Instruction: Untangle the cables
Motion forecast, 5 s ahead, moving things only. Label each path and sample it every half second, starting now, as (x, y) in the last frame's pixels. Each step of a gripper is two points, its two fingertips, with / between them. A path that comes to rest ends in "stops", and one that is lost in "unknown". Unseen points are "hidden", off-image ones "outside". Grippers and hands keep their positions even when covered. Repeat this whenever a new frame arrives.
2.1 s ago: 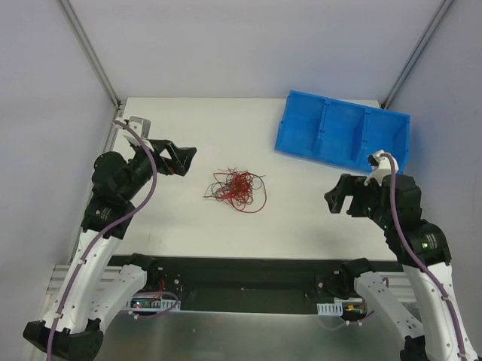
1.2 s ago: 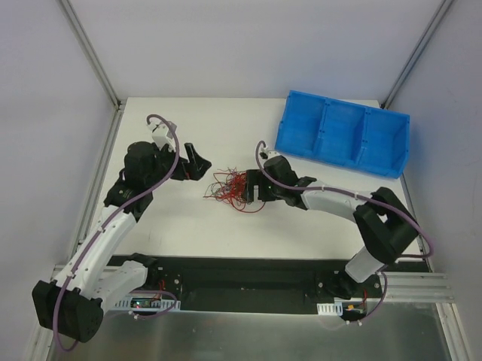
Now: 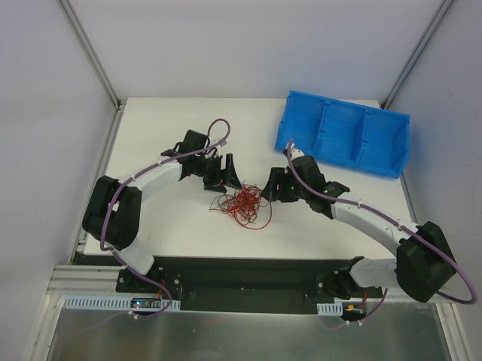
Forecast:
thin black cable: (246, 201) (246, 201) (259, 180) (280, 160) (331, 150) (378, 157) (337, 193) (291, 210) (280, 215) (274, 218) (276, 206)
thin black cable: (240, 202) (240, 202) (239, 198) (236, 192) (227, 184) (219, 180) stops
thick red cable: (246, 208) (246, 208) (245, 204) (241, 199) (228, 191) (220, 187) stops
thin red cable: (244, 202) (244, 203) (243, 198) (240, 192) (229, 184) (220, 180) stops
thin dark brown cable: (229, 202) (228, 202) (225, 197) (221, 191) (211, 185) (203, 181) stops
robot's left gripper: (228, 190)/(242, 187) (230, 195)/(251, 199) (224, 196)/(245, 200) (215, 192)/(236, 195) (203, 187)/(225, 188) (193, 183)/(215, 182) (187, 150)/(213, 149) (211, 150)/(233, 152) (217, 154)/(238, 158) (217, 154)/(238, 157) (212, 151)/(234, 154)
robot's right gripper: (261, 194)/(274, 194) (262, 193)/(270, 197) (269, 162)/(269, 162) (318, 108)/(318, 108) (359, 109)/(359, 109) (428, 111)/(428, 111) (335, 164)/(335, 164) (305, 198)/(305, 198) (277, 210)/(295, 209) (263, 217)/(282, 211) (278, 210)/(278, 210)

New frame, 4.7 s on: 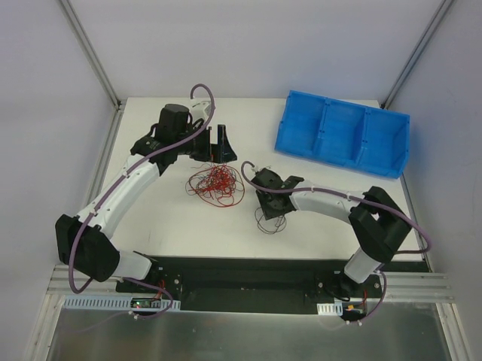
thin black cable: (271, 219) (281, 196) (292, 136) (297, 127) (299, 134) stops
thin black cable: (219, 180) (219, 180) (219, 180) (219, 180) (219, 180) (219, 180) (221, 180) (258, 152) (290, 177) (299, 151) (301, 115)
robot's left gripper: (216, 154)/(237, 157) (204, 151)/(227, 153) (201, 148)/(224, 150) (202, 148)/(225, 149) (193, 160)/(215, 159) (200, 180)/(218, 177) (206, 189)/(227, 185) (201, 186)/(222, 183) (198, 185)/(220, 182) (190, 161)/(214, 163) (196, 164)/(218, 167)
robot's right gripper: (270, 215)/(279, 212) (285, 190)/(285, 190) (301, 119)/(301, 119) (299, 120)/(307, 121) (265, 159)/(280, 158) (224, 176)/(232, 174) (226, 180)/(226, 180) (270, 127)/(270, 127) (307, 130)/(307, 130) (306, 109)/(306, 109) (323, 68)/(323, 68)

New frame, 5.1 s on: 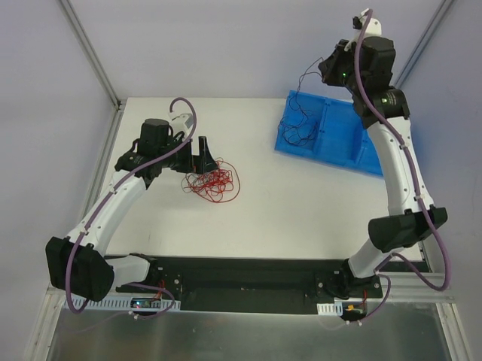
thin black cable: (300, 105) (300, 115) (300, 124) (300, 133) stops
thick red cable: (218, 183) (218, 183) (218, 183) (218, 183) (218, 183) (218, 183) (221, 185) (239, 149) (293, 163) (317, 178) (307, 172)
thin red cable: (213, 180) (213, 180) (213, 180) (213, 180) (213, 180) (213, 180) (213, 180) (209, 183) (205, 183) stops
thin dark brown cable: (197, 180) (197, 180) (197, 180) (197, 180) (197, 180) (197, 180) (197, 180) (191, 183) (186, 184) stops
robot's left gripper: (196, 164)/(218, 167) (196, 164)/(218, 167) (193, 164)/(216, 166) (193, 163)/(215, 166) (190, 162)/(213, 165) (191, 184)/(213, 182) (196, 175)/(220, 172) (189, 179)/(213, 177) (182, 182)/(206, 178) (185, 161)/(210, 155) (197, 134)/(220, 135)
robot's right gripper: (321, 65)/(321, 65) (314, 75)/(314, 75) (320, 66)/(320, 66) (307, 107)/(309, 108) (297, 143)/(312, 145) (237, 174)/(247, 172) (236, 174)/(236, 174) (259, 155)/(259, 155) (334, 125)/(334, 125) (334, 131)/(334, 131) (331, 119)/(331, 119)

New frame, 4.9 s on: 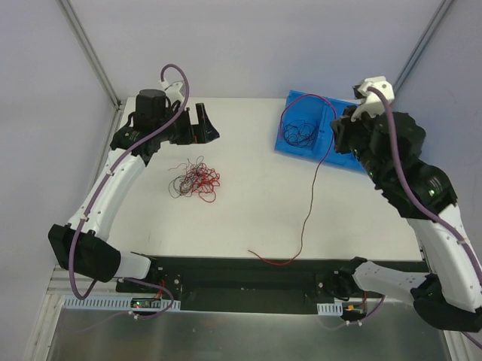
thick red cable: (307, 177) (307, 143) (295, 214) (292, 203) (305, 152) (354, 96) (372, 87) (373, 79) (367, 85) (362, 96) (358, 106)
robot's left gripper: (196, 135)/(219, 135) (200, 147)/(221, 149) (201, 148)/(223, 149) (202, 149)/(223, 150) (202, 148)/(223, 150) (205, 149)/(225, 151) (208, 151)/(227, 152) (209, 154)/(228, 154) stops
robot's right gripper: (333, 121)/(333, 121) (332, 94)/(332, 94) (304, 172)/(304, 172) (302, 164)/(302, 164) (337, 103)/(337, 103) (392, 43)/(392, 43) outside (432, 3)/(432, 3) (394, 62)/(394, 62) (379, 68)/(379, 68) (404, 61)/(404, 61)

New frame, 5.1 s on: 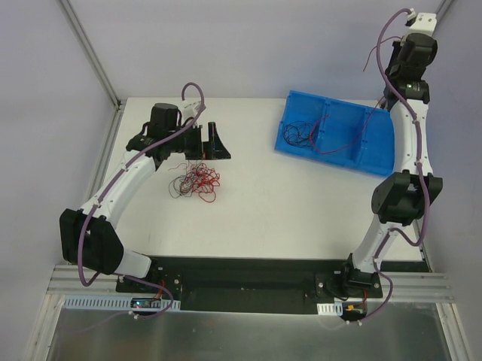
thick red cable: (356, 109) (373, 87) (392, 73) (385, 85) (351, 116) (346, 130) (342, 135) (338, 136) (327, 140) (323, 144) (324, 145)
robot's left gripper: (212, 156)/(231, 156) (213, 156)/(231, 156) (213, 156)/(231, 156) (213, 156)/(231, 156) (213, 156)/(231, 156) (213, 156)/(232, 156) (214, 157)/(233, 157) (207, 156)/(228, 155) (198, 171)/(220, 168) (203, 173)/(223, 171) (212, 148)/(231, 147)
robot's right gripper: (407, 58)/(407, 58) (452, 20)/(452, 20) (480, 3)/(480, 3) (432, 19)/(432, 19) (374, 76)/(374, 76) (368, 114)/(368, 114) (352, 131)/(352, 131) (341, 130)/(356, 133) (340, 131)/(357, 134) (306, 157)/(318, 168) (305, 152)/(309, 162)

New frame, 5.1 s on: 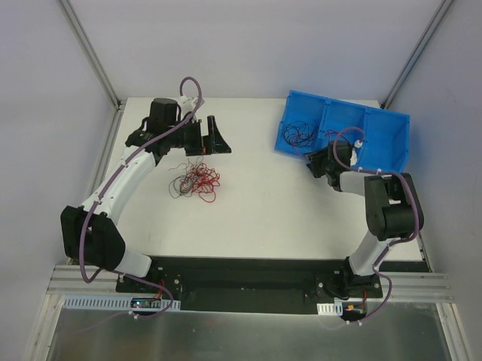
thick red cable: (325, 146) (333, 142) (341, 138) (346, 134) (346, 135) (341, 134) stops
thin red cable: (203, 180) (203, 180) (203, 180) (203, 180) (203, 180) (203, 180) (203, 180) (203, 181) (208, 183) (212, 191) (210, 190)
thin dark brown cable: (185, 183) (185, 183) (185, 183) (185, 183) (185, 183) (185, 183) (185, 183) (185, 184) (191, 192) (199, 204) (198, 203)
robot's left gripper: (213, 151)/(231, 150) (212, 159)/(231, 157) (212, 160)/(230, 158) (212, 159)/(230, 159) (211, 161)/(230, 160) (202, 173)/(223, 170) (179, 182)/(201, 173) (182, 191)/(203, 179) (209, 202)/(223, 197) (206, 202)/(227, 197) (192, 183)/(212, 174)
robot's right gripper: (306, 154)/(308, 163) (312, 154)/(312, 154) (345, 143)/(345, 143) (352, 132)/(352, 132) (346, 134)/(346, 134) (340, 135)/(341, 136) (336, 143)/(348, 151) (329, 142)/(346, 150) (267, 180)/(279, 180) (240, 182)/(251, 182) (217, 177)/(225, 179)

